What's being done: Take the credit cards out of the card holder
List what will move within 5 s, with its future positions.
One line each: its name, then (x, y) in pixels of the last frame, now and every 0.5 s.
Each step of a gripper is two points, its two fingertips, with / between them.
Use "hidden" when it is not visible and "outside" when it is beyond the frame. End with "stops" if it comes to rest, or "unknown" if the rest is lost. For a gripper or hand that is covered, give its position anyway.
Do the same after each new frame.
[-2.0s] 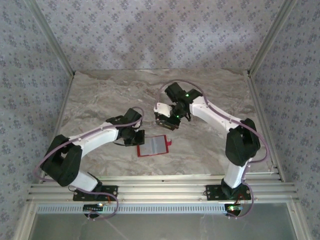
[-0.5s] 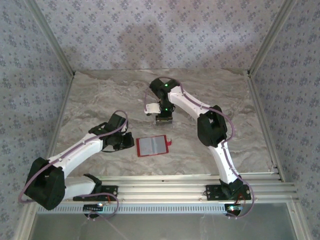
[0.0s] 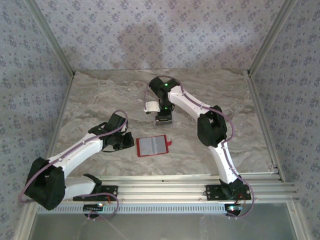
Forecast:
robot's left gripper: (131, 144)/(132, 144) (133, 147)/(133, 147) (135, 147)/(135, 147) (138, 146)/(138, 146) (138, 147)/(138, 147) (138, 148)/(138, 148) (138, 148)/(138, 148) (138, 148)/(138, 148) (138, 148)/(138, 148) (138, 148)/(138, 148) (139, 145)/(139, 145)
robot's right gripper: (163, 117)/(163, 115) (161, 112)/(162, 109) (159, 119)/(160, 118) (154, 128)/(154, 128) (146, 137)/(147, 137) (143, 144)/(144, 144) (141, 145)/(143, 146) (142, 146)/(147, 146) (149, 146)/(156, 144) (157, 144)/(165, 143) (167, 145)/(174, 144)

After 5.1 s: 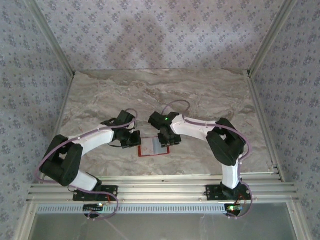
robot's left gripper: (140, 144)/(140, 144) (142, 146)/(143, 146) (142, 146)/(143, 146) (142, 146)/(143, 146) (142, 146)/(143, 146) (142, 147)/(142, 147) (142, 147)/(142, 147) (146, 146)/(146, 146) stops
robot's right gripper: (167, 145)/(173, 143) (156, 142)/(160, 142) (146, 141)/(150, 141) (147, 142)/(151, 143) (149, 143)/(152, 144) (150, 143)/(155, 144) (150, 143)/(156, 144) (152, 144)/(157, 145) (152, 144)/(157, 144) (153, 144)/(158, 145) (155, 144)/(160, 145)

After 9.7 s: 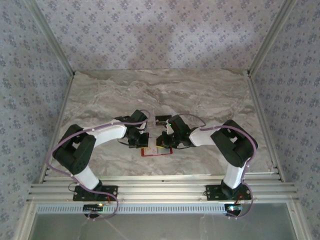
pale pink patterned card: (151, 146) (153, 146) (153, 146) (153, 146) (153, 146) (153, 146) (153, 146) (153, 146) (153, 146) (155, 145) (161, 144)
robot's right gripper: (156, 145)/(156, 145) (158, 144)/(158, 144) (161, 144)/(161, 144) (157, 144)/(157, 144) (157, 144)/(157, 144) (157, 144)/(157, 144) (157, 144)/(157, 144) (158, 143)/(158, 143) (158, 143)/(158, 143) (155, 143)/(155, 143) (163, 141)/(163, 141)

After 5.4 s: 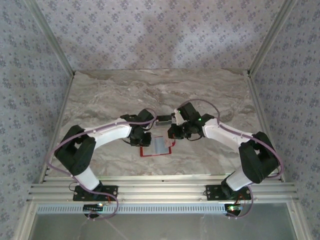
pale pink patterned card: (169, 140) (171, 130) (171, 121) (168, 113) (165, 112) (164, 115) (164, 116) (164, 116) (164, 116) hidden (164, 116)
robot's left gripper: (145, 145)/(146, 145) (142, 141)/(144, 140) (135, 144)/(137, 144) (132, 144)/(135, 143) (130, 143)/(133, 142) (129, 144)/(131, 143) (129, 144)/(132, 143) (130, 144)/(133, 144) (137, 142)/(138, 141) (138, 141)/(139, 140) (136, 144)/(137, 143)
robot's right gripper: (169, 136)/(169, 136) (171, 129)/(171, 129) (173, 124)/(173, 124) (166, 111)/(166, 111) (163, 109)/(163, 109) (164, 115)/(164, 115) (163, 116)/(163, 113) (163, 107)/(163, 104) (158, 120)/(160, 118) (148, 135)/(150, 135) (144, 146)/(147, 146)

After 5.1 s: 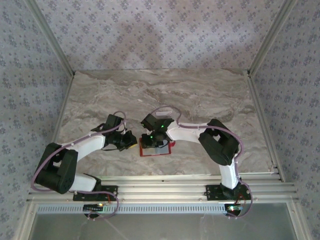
robot's left gripper: (136, 144)/(137, 143) (139, 146)/(140, 145) (143, 147)/(143, 147) (142, 147)/(143, 147) (141, 146)/(142, 146) (144, 143)/(144, 143) (144, 146)/(144, 146) stops
robot's right gripper: (144, 146)/(147, 146) (146, 146)/(150, 146) (150, 146)/(154, 146) (154, 146)/(162, 145) (162, 144)/(171, 142) (166, 141)/(173, 139) (147, 140)/(152, 139) (150, 144)/(155, 144) (150, 145)/(155, 145) (150, 145)/(154, 146) (153, 146)/(157, 145)

